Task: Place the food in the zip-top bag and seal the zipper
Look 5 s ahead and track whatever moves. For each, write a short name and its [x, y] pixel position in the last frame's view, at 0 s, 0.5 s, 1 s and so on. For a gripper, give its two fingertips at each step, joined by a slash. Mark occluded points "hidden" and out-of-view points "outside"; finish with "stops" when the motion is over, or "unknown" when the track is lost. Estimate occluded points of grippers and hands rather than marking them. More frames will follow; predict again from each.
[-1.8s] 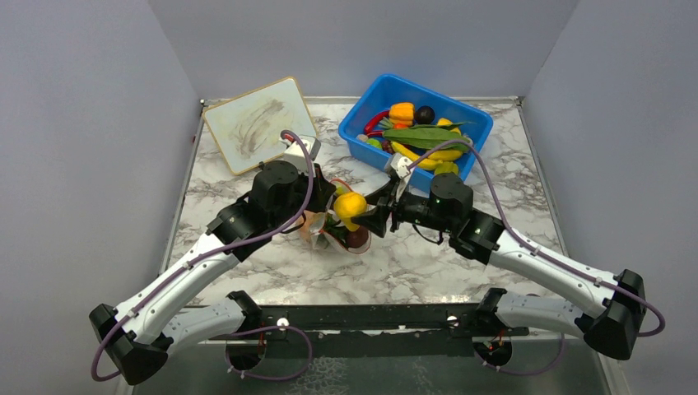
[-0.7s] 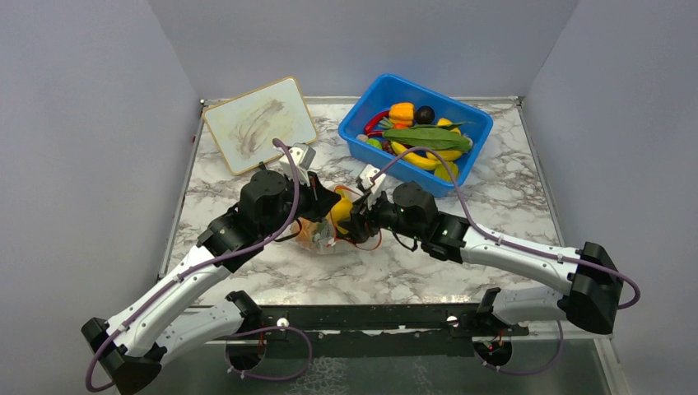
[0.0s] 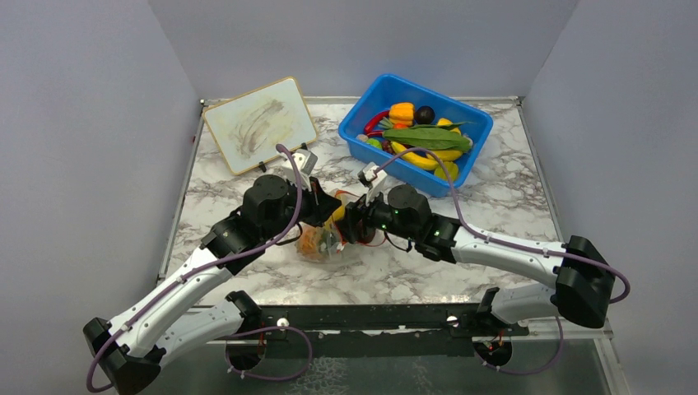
clear zip-top bag with orange zipper: [335, 227] [339, 227] [340, 227] [343, 225] [352, 217] [347, 219] [341, 223] [342, 224] [342, 225] [343, 228] [345, 230]
small toy pineapple: [316, 243] [318, 243] [318, 242] [323, 241] [342, 233] [334, 235] [321, 239] [324, 237] [325, 237] [327, 240] [329, 242]
yellow-green elongated fruit: [342, 201] [342, 202] [342, 202] [344, 201] [361, 190] [352, 195] [339, 205] [340, 206] [341, 207] [345, 212] [347, 215]
robot's left gripper: [341, 201]/[341, 201] [336, 199]/[336, 199] [335, 198]/[335, 198] [334, 198]/[335, 198] [326, 196]/[326, 196] [325, 194]/[325, 194] [329, 200]/[329, 200] [337, 202]/[337, 202] [337, 206]/[337, 206] stops
robot's right gripper: [331, 224]/[348, 208] [339, 216]/[354, 201] [351, 212]/[370, 197] [368, 214]/[378, 206] [375, 191]/[376, 190] [368, 189]/[369, 188] [362, 190]/[363, 189] [354, 193]/[372, 182] [357, 190]/[384, 173] [359, 165]/[391, 150] [381, 142]/[413, 134]

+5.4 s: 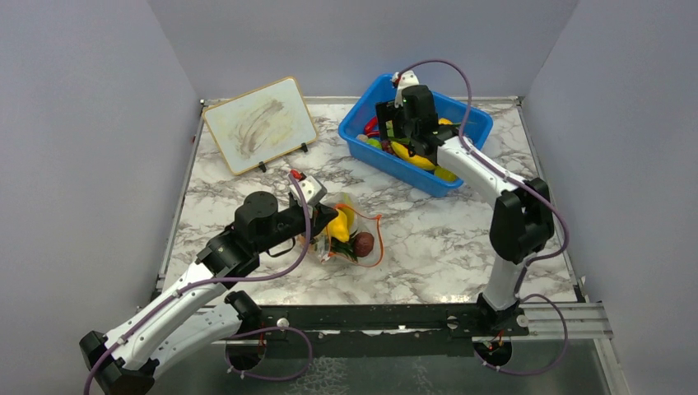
orange bell pepper: hidden hidden hidden hidden hidden hidden [398, 119] [396, 139] [396, 167] [381, 189] [361, 210]
small toy pineapple: [330, 243] [330, 244] [330, 246] [328, 247] [328, 247] [328, 247] [328, 247] [328, 246] [325, 243] [322, 236] [321, 232]
dark avocado: hidden hidden [425, 115] [428, 115] [428, 114] [425, 113] hidden [402, 112] stops
robot's left gripper: [338, 211]/[338, 211] [337, 211]/[337, 211] [336, 210]/[336, 210] [335, 210]/[335, 210] [335, 210]/[335, 210] [335, 210]/[335, 211] [335, 211]/[335, 211] [334, 209]/[335, 209] [333, 199]/[333, 199] [335, 189]/[336, 189] [336, 189]/[336, 189]
robot's right gripper: [382, 125]/[412, 117] [382, 112]/[411, 106] [385, 119]/[413, 114] [388, 116]/[416, 113] [390, 115]/[412, 111] [388, 99]/[411, 95] [393, 114]/[416, 109] [392, 142]/[413, 134] [392, 179]/[407, 168] [374, 201]/[383, 186] [357, 219]/[363, 203]

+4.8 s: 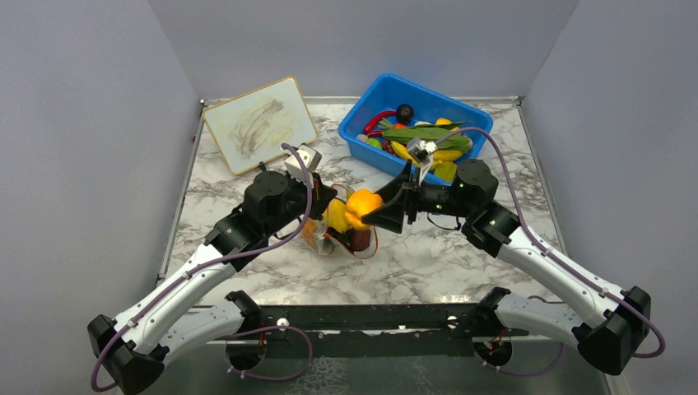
orange bell pepper: [363, 208] [356, 213] [358, 211] [358, 209] [359, 210] [358, 216] [357, 222] [357, 225] [360, 217] [360, 211] [358, 196]
small toy pineapple: [321, 232] [321, 232] [322, 240] [324, 244] [326, 245] [330, 242] [333, 240] [335, 237] [330, 230] [330, 230] [328, 237]
robot's left gripper: [336, 189]/[336, 190] [337, 191]/[337, 191] [341, 196]/[341, 196] [349, 201]/[350, 201] [348, 201]/[349, 201] [347, 197]/[347, 198] [347, 199]/[347, 199] [347, 195]/[347, 195] [345, 186]/[345, 186] [349, 186]/[349, 187] [361, 202]/[361, 202]
robot's right gripper: [364, 215]/[370, 197] [353, 219]/[363, 203] [356, 215]/[372, 203] [354, 204]/[372, 201] [356, 205]/[377, 200] [366, 208]/[387, 200] [388, 207]/[402, 203] [386, 240]/[398, 238] [375, 240]/[385, 240] [379, 227]/[379, 227] [370, 208]/[371, 208]

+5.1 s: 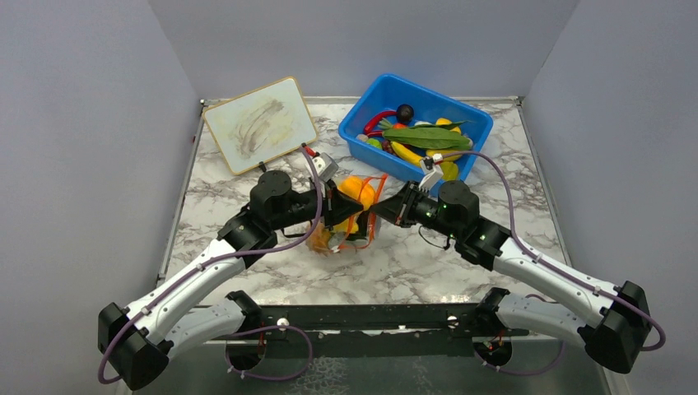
clear zip-top bag with orange zipper: [347, 217] [365, 221] [374, 221] [369, 224] [367, 226] stops
yellow pear: [345, 224] [357, 229] [364, 228] [361, 230] [360, 231] [359, 231] [360, 229] [359, 229] [356, 226] stops
orange bell pepper: [358, 193] [360, 198] [362, 200] [365, 201] [369, 204] [373, 205] [375, 206] [375, 206] [372, 204] [366, 203] [365, 204]
small toy pineapple: [327, 238] [366, 247] [387, 245] [373, 252] [361, 255] [355, 258] stops
robot's left gripper: [363, 205]/[363, 205] [368, 217]/[368, 217] [365, 214]/[365, 214] [365, 206]/[365, 206] [366, 199]/[373, 209] [349, 213]/[356, 233] [357, 245]/[360, 266] [361, 247]/[363, 256] [358, 246]/[359, 247] [361, 236]/[361, 237] [361, 238]/[361, 239]
robot's right gripper: [370, 207]/[371, 207] [376, 201]/[377, 201] [369, 199]/[370, 199] [376, 199]/[376, 199] [386, 209]/[387, 209] [393, 211]/[394, 211] [395, 211]/[396, 212] [395, 212]/[396, 212] [396, 211]/[403, 211] [394, 226]/[402, 207] [374, 241]/[372, 224]

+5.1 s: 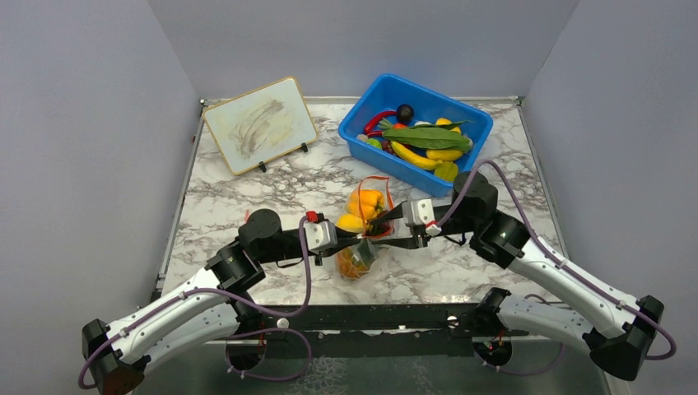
clear zip-top bag with orange zipper: [363, 228] [366, 234] [369, 247] [370, 249] [369, 249] [369, 247] [369, 246] [370, 248] stops
yellow pear: [351, 225] [354, 228] [358, 234] [359, 236] [360, 235] [359, 233] [361, 232] [366, 232] [371, 235] stops
orange bell pepper: [365, 204] [371, 209] [376, 218] [377, 220] [377, 219] [378, 219] [381, 219] [387, 223] [393, 227] stops
small toy pineapple: [353, 260] [356, 265] [360, 274] [361, 275] [361, 274] [358, 272] stops
dark red round fruit: [381, 224] [382, 227] hidden hidden hidden hidden hidden hidden [396, 252] [396, 252] hidden
robot's right gripper: [372, 241]/[369, 224] [364, 249]/[359, 231] [361, 243]/[360, 240] [364, 240]/[364, 238] [361, 239]/[361, 237] [359, 244]/[358, 234] [357, 243]/[357, 237] [361, 237]/[360, 234] stops

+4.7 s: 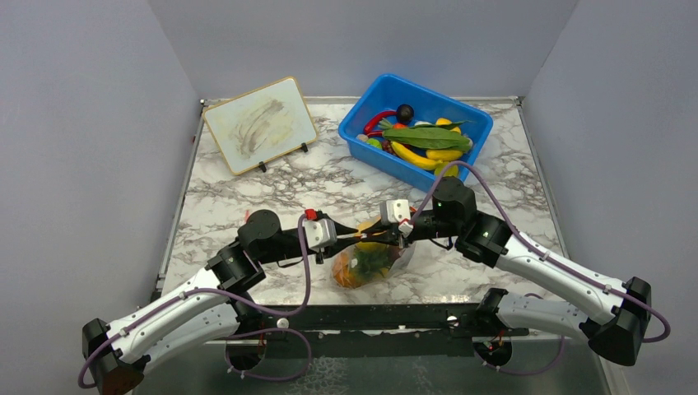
clear zip-top bag with orange zipper: [372, 251] [370, 254] [372, 254] [372, 256] [370, 257] [370, 258] [369, 258] [370, 255] [372, 243] [378, 237] [382, 241]
yellow pear: [371, 236] [369, 238] [370, 239] [371, 241] [368, 240] [368, 240] [367, 241] [365, 239] [369, 223] [375, 218] [379, 223]
small toy pineapple: [357, 268] [353, 268] [353, 266] [351, 267] [349, 268] [349, 268] [348, 268] [349, 266] [352, 250] [358, 242] [364, 245]
yellow-green elongated fruit: [381, 272] [377, 275] [378, 277] [380, 278] [378, 279] [377, 280] [377, 280] [377, 280] [382, 265] [391, 260] [402, 265]
robot's left gripper: [360, 232]/[361, 238] [357, 237]/[357, 237] [351, 233]/[351, 233] [354, 226]/[357, 239] [359, 229]/[361, 239] [360, 235]/[360, 235] [358, 233]/[359, 240] [354, 235]/[355, 235] [342, 225]/[342, 226] [336, 225]/[336, 225] [334, 224]/[334, 224]
robot's right gripper: [361, 238]/[360, 235] [359, 236]/[359, 233] [368, 232]/[368, 229] [365, 233]/[364, 230] [363, 237]/[363, 233] [363, 237]/[362, 234] [361, 237]/[361, 234] [362, 236]/[362, 233] [376, 227]/[376, 223] [387, 225]/[387, 222] [398, 228]/[398, 224]

